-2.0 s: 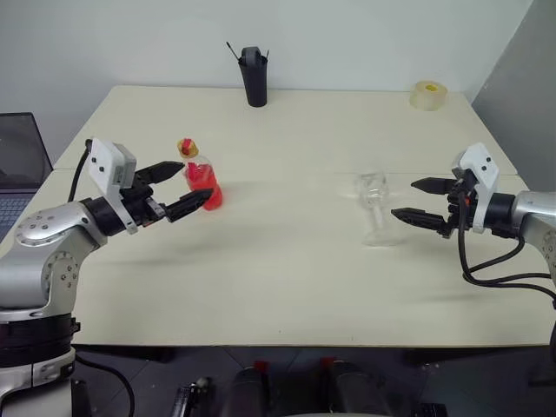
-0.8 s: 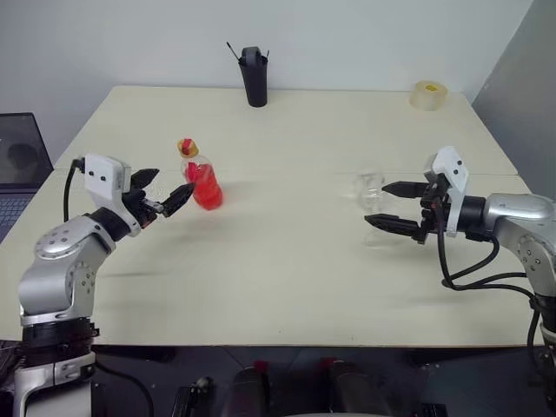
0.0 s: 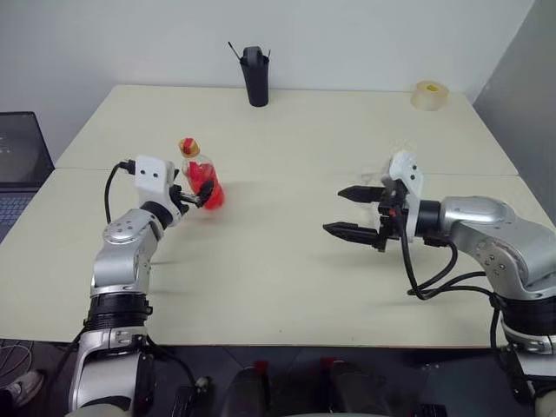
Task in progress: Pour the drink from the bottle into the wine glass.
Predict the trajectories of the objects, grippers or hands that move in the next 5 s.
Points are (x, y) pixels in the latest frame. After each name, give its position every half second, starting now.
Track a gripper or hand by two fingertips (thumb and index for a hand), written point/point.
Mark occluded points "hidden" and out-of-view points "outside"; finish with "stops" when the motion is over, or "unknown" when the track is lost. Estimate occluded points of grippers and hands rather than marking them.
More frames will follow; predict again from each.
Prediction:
bottle of red drink: (201, 177) (202, 176) (220, 173) (253, 188) (291, 204) (298, 207) stops
yellow and red bottle cap: (187, 147) (189, 144) (213, 143) (249, 156) (289, 169) (297, 171) stops
left gripper: (178, 170)/(212, 180) (190, 163)/(228, 168) (205, 159)/(237, 163) (247, 172)/(274, 180) (296, 187)/(317, 201) (306, 190)/(326, 205) (306, 189)/(326, 204) (306, 190)/(326, 205) stops
right gripper: (337, 193)/(322, 226) (340, 195)/(324, 227) (348, 185)/(329, 218) (334, 163)/(312, 190) (315, 156)/(292, 175) (310, 160)/(289, 176) (307, 169)/(290, 182) (309, 168)/(291, 182) (314, 159)/(288, 180) (310, 161)/(286, 179) (306, 162)/(285, 178)

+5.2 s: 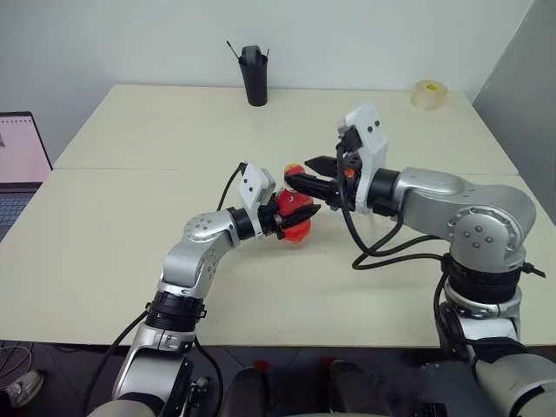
bottle of red drink: (295, 208) (297, 218) (300, 229) (305, 227) (309, 214) (312, 206) (315, 206) (314, 206) (321, 212) (334, 226) (334, 233)
yellow and red bottle cap: (295, 174) (296, 181) (299, 191) (305, 191) (310, 181) (314, 174) (318, 173) (319, 172) (328, 179) (342, 195) (343, 202)
left gripper: (301, 190)/(321, 205) (306, 198)/(323, 215) (313, 208)/(327, 227) (316, 208)/(330, 226) (315, 196)/(331, 212) (314, 189)/(333, 202) (317, 189)/(336, 202) (316, 188)/(335, 202) (326, 195)/(343, 210) (344, 209)/(358, 227) (346, 215)/(358, 234)
right gripper: (304, 162)/(284, 177) (298, 170)/(287, 186) (292, 180)/(291, 198) (308, 166)/(307, 203) (330, 158)/(311, 178) (344, 155)/(310, 159) (340, 160)/(308, 163) (331, 166)/(307, 172) (333, 172)/(319, 183) (347, 176)/(341, 203) (356, 169)/(348, 211)

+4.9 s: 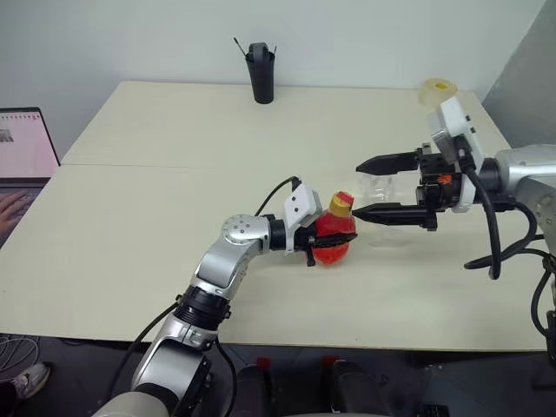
yellow and red bottle cap: (342, 202) (344, 200) (342, 200) (341, 199) (340, 197) (338, 197) (338, 197) (338, 197) (338, 197) (338, 197) (347, 191)
right gripper: (355, 169)/(352, 213) (356, 168)/(331, 203) (348, 172)/(321, 199) (346, 172)/(320, 197) (350, 173)/(325, 200) (346, 174)/(321, 202) (352, 175)/(327, 204) (361, 178)/(338, 209) (348, 176)/(324, 202) (337, 176)/(313, 197) (336, 178)/(328, 189)
human hand: (4, 198)/(25, 192) (1, 216)/(15, 210) (1, 227)/(14, 222) (1, 226)/(15, 221) (0, 227)/(13, 222) (0, 232)/(8, 227) outside outside outside outside outside

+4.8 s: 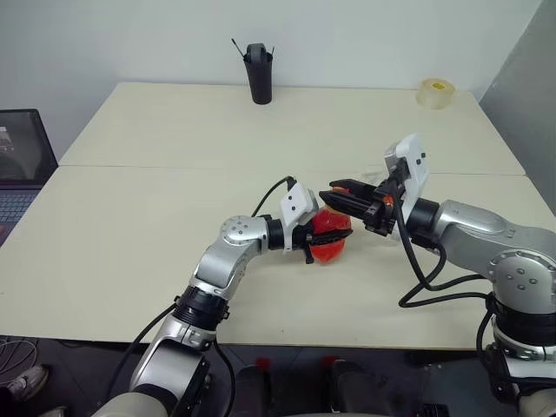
bottle of red drink: (329, 230) (328, 230) (328, 230) (331, 226) (309, 213) (237, 180) (203, 176) stops
yellow and red bottle cap: (338, 197) (365, 180) (426, 201) (461, 243) (454, 246) hidden hidden hidden hidden hidden (454, 246)
left gripper: (341, 211)/(353, 230) (339, 212)/(351, 232) (338, 212)/(351, 230) (341, 208)/(354, 227) (312, 195)/(329, 211) (224, 165)/(251, 171) (186, 162)/(215, 165) (184, 170)/(222, 173) (179, 177)/(219, 180) (177, 203)/(218, 207) (236, 209)/(264, 234)
right gripper: (329, 183)/(319, 193) (349, 168)/(346, 182) (420, 190)/(409, 197) (473, 230)/(452, 231) (443, 212)/(408, 222) (300, 191)/(274, 224) (285, 196)/(260, 228) (282, 198)/(258, 230) (283, 200)/(259, 230) (290, 199)/(268, 228) (354, 156)/(348, 166)
human hand: outside outside (1, 228)/(13, 222) (3, 222)/(14, 216) (9, 204)/(29, 194) (5, 199)/(22, 191) (4, 199)/(20, 190) (4, 211)/(22, 204) (2, 205)/(17, 198) outside outside

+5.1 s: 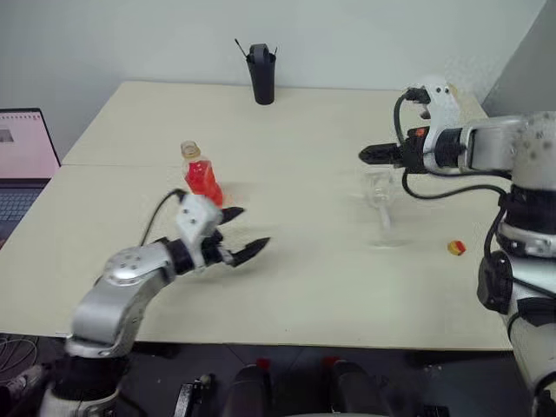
clear wine glass: (378, 208) (378, 208) (378, 208) (378, 208) (352, 187) (315, 160) (288, 161) (289, 178) (291, 183) (295, 183) (297, 183)
left gripper: (244, 209)/(270, 238) (301, 214)/(321, 248) (290, 223)/(310, 256) (281, 225)/(304, 256) (267, 215)/(293, 245) (252, 203)/(279, 231) (239, 197)/(267, 222) (237, 195)/(267, 221) stops
right gripper: (362, 150)/(359, 157) (401, 195)/(368, 189) (406, 208)/(372, 202) (392, 215)/(374, 213) (357, 198)/(348, 196) (321, 176)/(312, 177) (295, 177)/(286, 179) (296, 194)/(287, 196) (298, 199)/(288, 201) (300, 200)/(291, 201) (307, 202)/(290, 211)
human hand: outside (3, 206)/(19, 198) (4, 201)/(23, 192) outside outside outside outside (2, 206)/(17, 199) (1, 215)/(14, 208) (0, 231)/(8, 224) outside

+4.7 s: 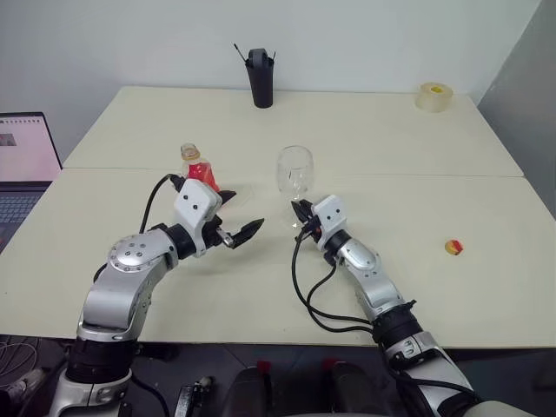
bottle of red drink: (201, 177) (201, 177) (201, 177) (201, 177) (201, 177) (201, 177) (205, 177) (226, 154) (248, 132) (259, 127) (263, 127)
left gripper: (236, 192)/(264, 219) (234, 195)/(262, 221) (204, 201)/(237, 219) (175, 203)/(215, 210) (174, 199)/(215, 201) (184, 187)/(223, 189) (194, 172)/(225, 175) (214, 148)/(242, 158) (235, 125)/(259, 141) (253, 115)/(268, 138) (269, 109)/(270, 140)
right gripper: (301, 200)/(291, 202) (310, 204)/(289, 218) (333, 205)/(310, 230) (336, 147)/(316, 187) (320, 113)/(303, 161) (316, 121)/(300, 167) (326, 132)/(308, 173) (348, 153)/(323, 190) (371, 173)/(339, 208) (380, 179)/(345, 212) (377, 186)/(343, 219)

